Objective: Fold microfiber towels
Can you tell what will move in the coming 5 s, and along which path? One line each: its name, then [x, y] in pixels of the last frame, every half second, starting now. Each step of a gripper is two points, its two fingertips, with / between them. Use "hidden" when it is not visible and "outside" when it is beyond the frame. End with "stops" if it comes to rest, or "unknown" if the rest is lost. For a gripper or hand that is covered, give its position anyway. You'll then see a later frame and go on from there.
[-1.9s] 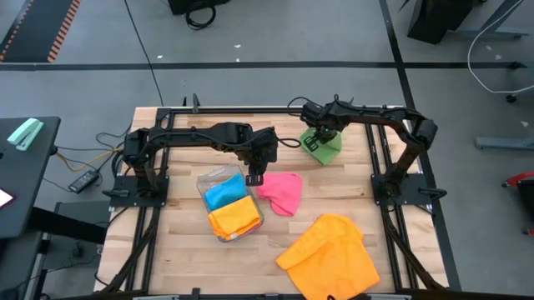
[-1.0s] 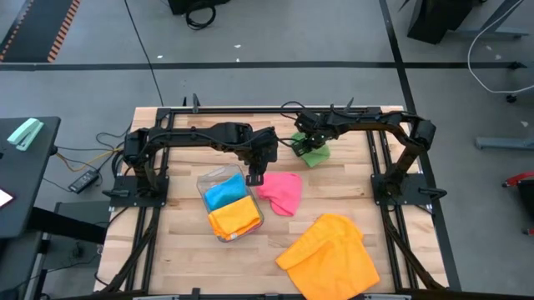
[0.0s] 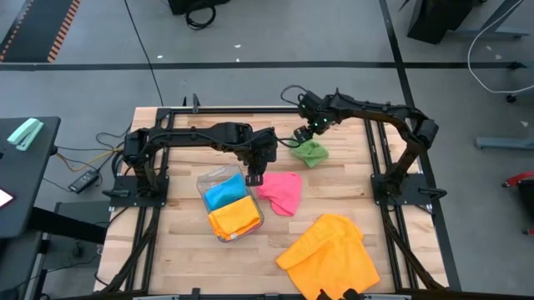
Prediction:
robot's right gripper: [303, 137]/[312, 132] [315, 147]/[323, 141] [310, 165]/[317, 159] [303, 144]/[308, 138] [292, 152]/[297, 142] [291, 130]/[296, 122] [294, 145]/[297, 140] [292, 142]/[294, 139] [295, 150]/[299, 144] [297, 165]/[299, 155] [300, 162]/[301, 153]

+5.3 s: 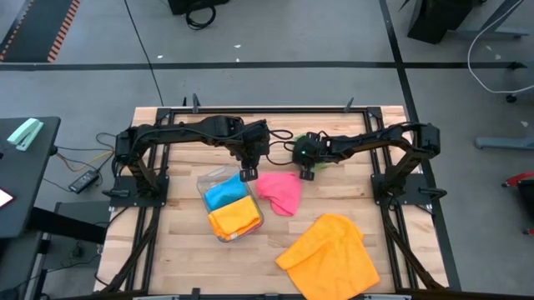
green microfiber towel: [311, 152] [314, 153] [317, 153] [320, 154] [326, 171] [332, 196] [325, 183] [326, 175] stops
robot's right gripper: [300, 158]/[300, 157] [300, 146]/[300, 145] [315, 135]/[315, 135] [324, 139]/[325, 139] [320, 149]/[321, 148] [324, 175]/[323, 175] [315, 171]/[315, 171] [318, 152]/[317, 152] [320, 168]/[320, 167] [326, 183]/[326, 180] [322, 178]/[323, 167]

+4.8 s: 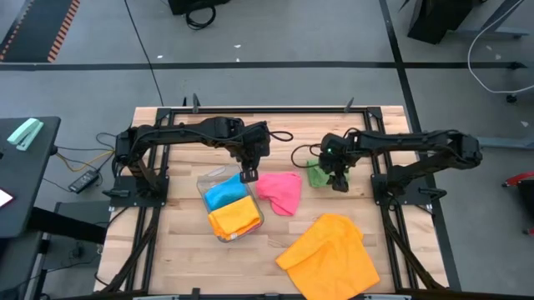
green microfiber towel: [328, 172] [328, 174] [328, 174] [328, 174] [327, 175] [326, 177] [324, 178] [321, 182] [318, 183] [316, 179] [295, 176]
robot's left gripper: [258, 164]/[258, 165] [257, 164]/[257, 165] [257, 164]/[257, 165] [258, 164]/[258, 165] [258, 164]/[258, 165] [258, 164]/[258, 165] [258, 164]/[258, 165] [258, 164]/[258, 165] [251, 166]/[251, 167] [246, 157]/[246, 157] [240, 147]/[240, 148]
robot's right gripper: [327, 185]/[327, 175] [317, 175]/[318, 165] [313, 174]/[314, 164] [314, 180]/[314, 170] [320, 166]/[322, 160] [328, 165]/[331, 156] [332, 174]/[333, 166] [324, 182]/[323, 175] [322, 178]/[322, 178] [320, 176]/[320, 176] [299, 174]/[299, 173]

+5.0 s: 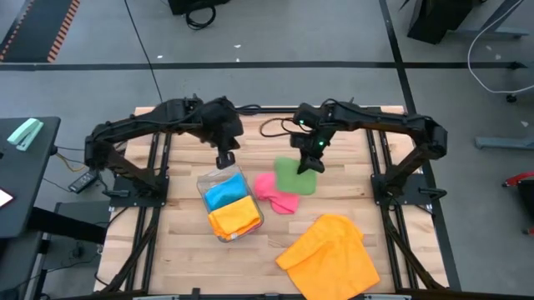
green microfiber towel: [295, 176] [265, 193] [238, 217] [236, 224] [238, 214] [239, 222] stops
robot's left gripper: [240, 147]/[240, 148] [225, 140]/[225, 141] [208, 142]/[208, 143] stops
robot's right gripper: [299, 174]/[299, 173] [270, 190]/[270, 189] [241, 213]/[241, 213] [239, 219]/[239, 219] [241, 205]/[240, 204] [246, 216]/[242, 210] [246, 206]/[241, 197] [256, 177]/[254, 167] [256, 187]/[253, 178] [265, 188]/[264, 185] [265, 167]/[265, 167]

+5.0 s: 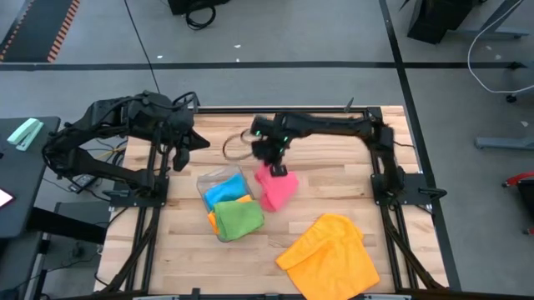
pink microfiber towel: [276, 186] [276, 150] [284, 142] [297, 153] [310, 165] [317, 170] stops
robot's left gripper: [210, 145]/[210, 146] [226, 147]/[226, 148] [234, 151]/[234, 152] [248, 154]/[248, 155] [269, 162]/[269, 164] [283, 157]/[283, 159] [298, 155]/[297, 161] [295, 156]/[292, 165] [295, 151]/[293, 158] [296, 153]/[295, 157] [291, 159]/[291, 159]
robot's right gripper: [265, 167]/[265, 167] [277, 110]/[277, 110] [298, 158]/[298, 158] [323, 184]/[323, 183] [339, 189]/[340, 184] [336, 180]/[340, 172] [337, 161]/[343, 156] stops

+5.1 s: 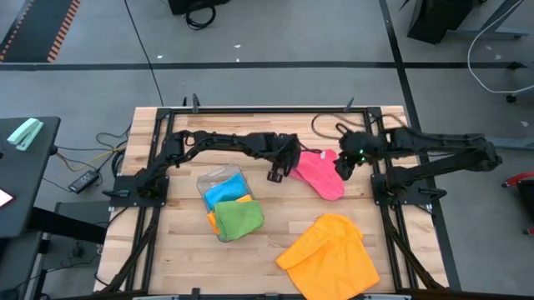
pink microfiber towel: [318, 172] [316, 172] [315, 172] [311, 167] [310, 154] [309, 151] [307, 158] [306, 164] stops
robot's left gripper: [289, 161]/[289, 161] [284, 163]/[284, 164] [282, 164]/[282, 164] [278, 169]/[278, 169] [291, 131]/[291, 132] [293, 90]/[293, 91] [285, 148]/[285, 149] [286, 184]/[286, 185] [286, 165]/[286, 166] [285, 153]/[285, 154] [287, 140]/[287, 147]
robot's right gripper: [334, 162]/[340, 155] [322, 191]/[325, 179] [324, 201]/[324, 192] [316, 195]/[316, 194] [325, 148]/[326, 147] [335, 105]/[336, 104] [333, 160]/[333, 159] [334, 180]/[334, 179] [333, 174]/[333, 174] [335, 162]/[335, 162] [334, 159]/[335, 158]

